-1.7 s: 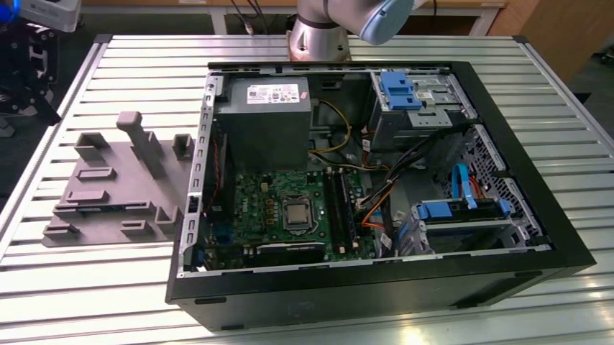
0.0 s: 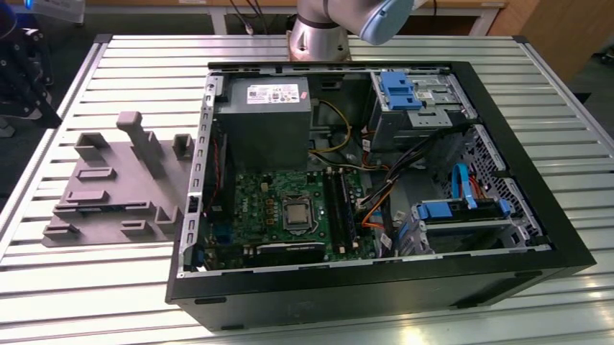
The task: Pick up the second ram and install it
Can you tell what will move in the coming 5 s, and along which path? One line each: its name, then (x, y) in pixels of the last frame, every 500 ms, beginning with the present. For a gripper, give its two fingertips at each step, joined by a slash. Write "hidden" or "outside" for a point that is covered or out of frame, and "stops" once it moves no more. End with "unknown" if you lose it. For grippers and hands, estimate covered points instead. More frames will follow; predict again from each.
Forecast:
gripper: (53, 138)/(53, 138) (53, 138)/(53, 138) (57, 133)/(51, 145) (64, 131)/(51, 155) (68, 136)/(56, 159) (72, 141)/(60, 164) (75, 147)/(63, 170) (77, 154)/(65, 177) stops

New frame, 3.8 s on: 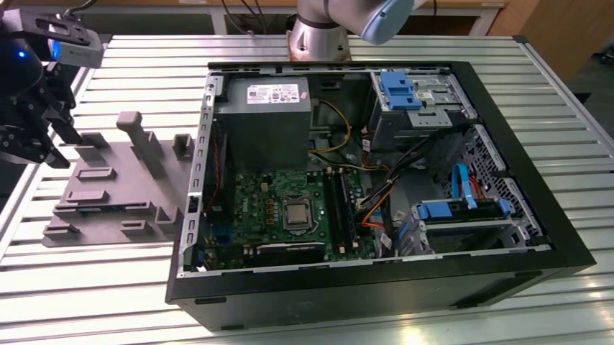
gripper: (77, 154)/(65, 178) (77, 155)/(66, 178) (77, 155)/(66, 178) (78, 156)/(67, 179) (81, 160)/(70, 183) (84, 164)/(74, 187) (87, 167)/(77, 190) (89, 170)/(80, 192) stops

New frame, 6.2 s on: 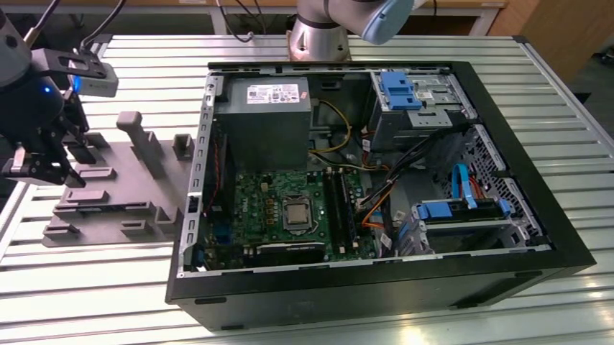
gripper: (91, 173)/(82, 196) (91, 174)/(82, 197) (93, 180)/(85, 202) (96, 183)/(88, 206) (98, 188)/(90, 210) (101, 192)/(93, 215) (103, 197)/(96, 219) (105, 200)/(98, 222) (106, 204)/(100, 222) stops

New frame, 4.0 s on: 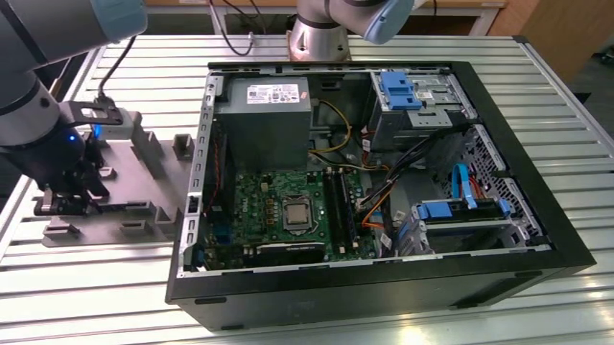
gripper: (106, 204)/(100, 222) (107, 206)/(101, 223) (107, 209)/(102, 225) (106, 212)/(102, 224) stops

